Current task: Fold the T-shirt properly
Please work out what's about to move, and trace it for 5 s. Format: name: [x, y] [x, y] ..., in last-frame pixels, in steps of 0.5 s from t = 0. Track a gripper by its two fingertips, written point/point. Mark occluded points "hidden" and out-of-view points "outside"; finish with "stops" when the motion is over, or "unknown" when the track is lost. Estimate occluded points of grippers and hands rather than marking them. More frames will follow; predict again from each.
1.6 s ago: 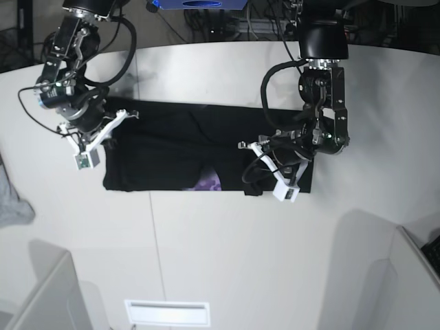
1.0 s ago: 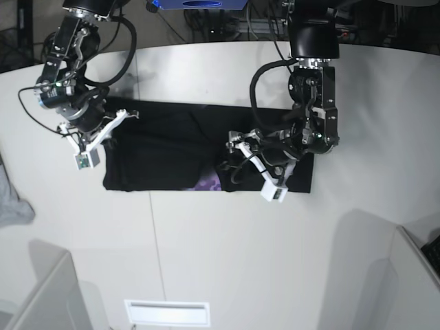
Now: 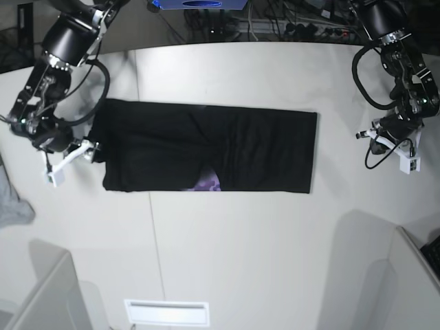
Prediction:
black T-shirt with orange and purple print: [208, 147] [205, 148] [203, 148] [201, 148] [206, 152] [211, 155] [216, 158] [222, 158] [228, 157] stops
robot's left gripper: [370, 154]/[370, 154] [373, 146]/[373, 146] [348, 143]/[348, 143] [316, 148]/[316, 148] [265, 156]/[265, 156] [266, 161]/[266, 161] [266, 160]/[266, 160] [266, 159]/[266, 159] [270, 157]/[270, 157] [312, 145]/[312, 145] [335, 135]/[335, 135]
robot's right gripper: [103, 163]/[81, 157] [121, 159]/[101, 153] [140, 155]/[119, 152] [122, 159]/[120, 158] [130, 184]/[128, 184] [158, 182]/[156, 182] [190, 182]/[187, 182] [219, 179]/[217, 179] [236, 172]/[233, 172] [236, 177]/[234, 177] [238, 178]/[236, 178]

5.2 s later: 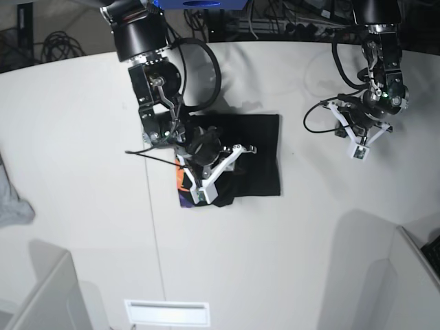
black T-shirt with orange and purple print: [228, 157] [229, 159] [232, 158] [239, 155] [246, 151] [246, 151] [246, 151] [245, 151] [237, 147] [225, 141] [213, 136]
robot's left gripper: [335, 135]/[334, 135] [335, 135]/[335, 135] [335, 135]/[335, 135] [335, 136]/[335, 136] [316, 156]/[316, 156] [316, 156]/[285, 153] [288, 162]/[261, 162] [272, 155]/[267, 156] [263, 162]/[258, 160] [242, 165]/[239, 161] [220, 165]/[219, 158]
robot's right gripper: [241, 176]/[234, 176] [268, 164]/[250, 166] [308, 147]/[290, 155] [297, 172]/[277, 180] [176, 174]/[176, 174] [161, 158]/[161, 158] [162, 151]/[161, 151] [142, 151]/[142, 151] [108, 139]/[108, 139] [98, 132]/[98, 132] [94, 125]/[94, 125]

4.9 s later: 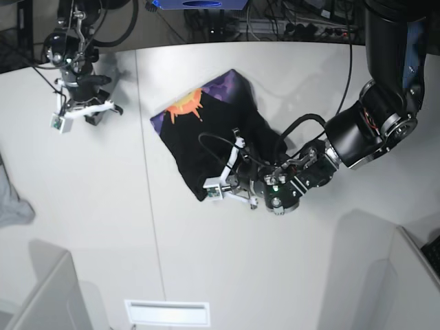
black T-shirt with orange and purple print: [214, 135] [206, 136] [201, 137] [202, 137] stops
robot's left gripper: [222, 163]/[220, 157] [203, 161]/[204, 155] [193, 159]/[194, 152] [192, 172]/[195, 156] [185, 250]/[177, 217] [312, 173]/[312, 172] [347, 80]/[347, 80] [348, 12]/[348, 12] outside outside [295, 16]/[295, 16]
robot's right gripper: [93, 127]/[93, 127] [96, 117]/[96, 117] [96, 117]/[96, 117] [96, 118]/[95, 118] [98, 118]/[98, 118] [103, 126]/[103, 126] [97, 96]/[97, 96] [100, 34]/[100, 34] outside outside [152, 2]/[152, 2]

